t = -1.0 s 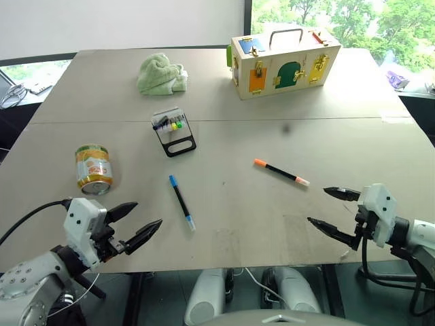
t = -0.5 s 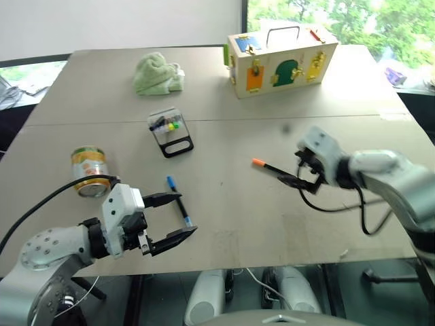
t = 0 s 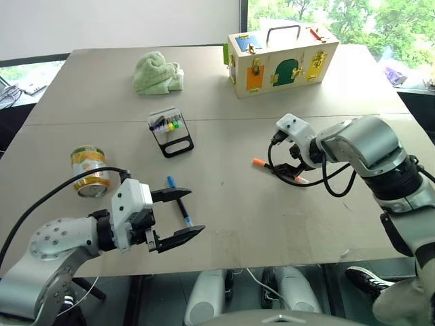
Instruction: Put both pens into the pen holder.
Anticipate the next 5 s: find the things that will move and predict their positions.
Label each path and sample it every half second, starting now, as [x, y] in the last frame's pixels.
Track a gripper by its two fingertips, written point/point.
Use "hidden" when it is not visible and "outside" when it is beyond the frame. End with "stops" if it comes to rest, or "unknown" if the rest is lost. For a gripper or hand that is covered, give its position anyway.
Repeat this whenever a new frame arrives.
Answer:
black pen with orange cap: [281, 173] [263, 164] [241, 160] [238, 160] [232, 158] [210, 141] [168, 118] [168, 126] [170, 130] [173, 129] [180, 128]
black pen with blue cap: [182, 202] [182, 202] [182, 202] [182, 202] [182, 202] [182, 202] [182, 202] [182, 202] [183, 202] [187, 201] [194, 200]
left gripper: [192, 191]/[206, 226] [202, 179]/[219, 197] [216, 165]/[232, 167] [225, 156]/[234, 156] [222, 147]/[230, 146] [205, 130]/[212, 131] [178, 104]/[186, 112] [178, 120]/[198, 133] [183, 145]/[203, 154] [171, 183]/[190, 182] [183, 183]/[194, 184]
right gripper: [283, 165]/[272, 172] [267, 161]/[260, 167] [246, 161]/[243, 167] [243, 160]/[240, 167] [241, 159]/[237, 170] [251, 151]/[242, 175] [267, 131]/[250, 165] [271, 130]/[254, 164] [274, 135]/[259, 171] [281, 166]/[279, 209] [279, 166]/[281, 210]

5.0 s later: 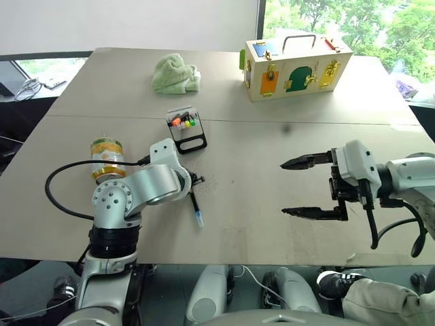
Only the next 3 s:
black pen with blue cap: [194, 200] [169, 198] [158, 210] [153, 217] [168, 199] [209, 112] [201, 114]
left gripper: [183, 183]/[194, 184] [173, 179]/[181, 178] [171, 190]/[177, 188] [171, 197]/[177, 194] [187, 177]/[193, 175] [210, 79]/[216, 84] [212, 95]/[216, 101]
right gripper: [279, 166]/[281, 210] [279, 162]/[276, 204] [276, 164]/[272, 206] [275, 168]/[270, 209] [275, 165]/[270, 206] [279, 151]/[269, 192] [284, 138]/[267, 177]

